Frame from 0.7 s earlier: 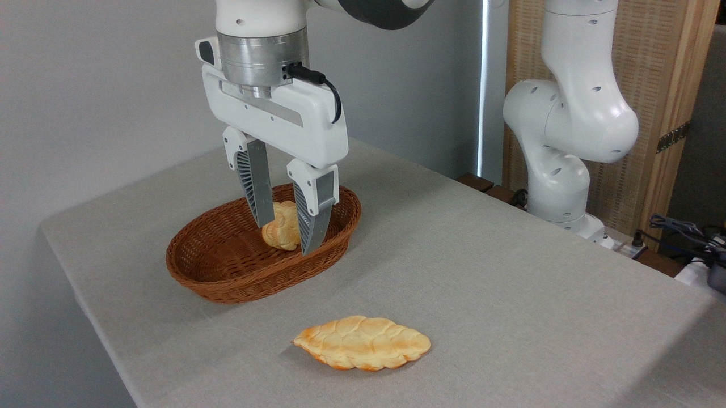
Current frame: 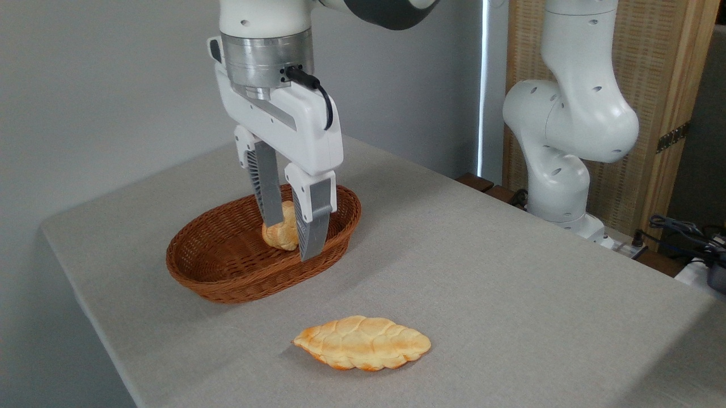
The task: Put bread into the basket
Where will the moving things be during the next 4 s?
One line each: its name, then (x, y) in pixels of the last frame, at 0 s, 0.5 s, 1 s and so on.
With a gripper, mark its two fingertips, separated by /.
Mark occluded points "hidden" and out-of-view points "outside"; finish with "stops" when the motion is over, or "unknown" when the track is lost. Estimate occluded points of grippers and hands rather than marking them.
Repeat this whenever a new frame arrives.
leaf-shaped golden bread: (362, 342) (362, 342) (362, 342) (350, 332) (321, 305) (298, 283) (283, 268) (269, 253) (260, 244)
white robot gripper with gray fingers: (273, 226)/(306, 260) (309, 267)/(334, 302) (345, 308)/(361, 345) (356, 322)/(366, 357) (330, 293)/(336, 323) (308, 268)/(317, 296) (291, 251)/(313, 278) (274, 233)/(309, 261) (264, 222)/(306, 250)

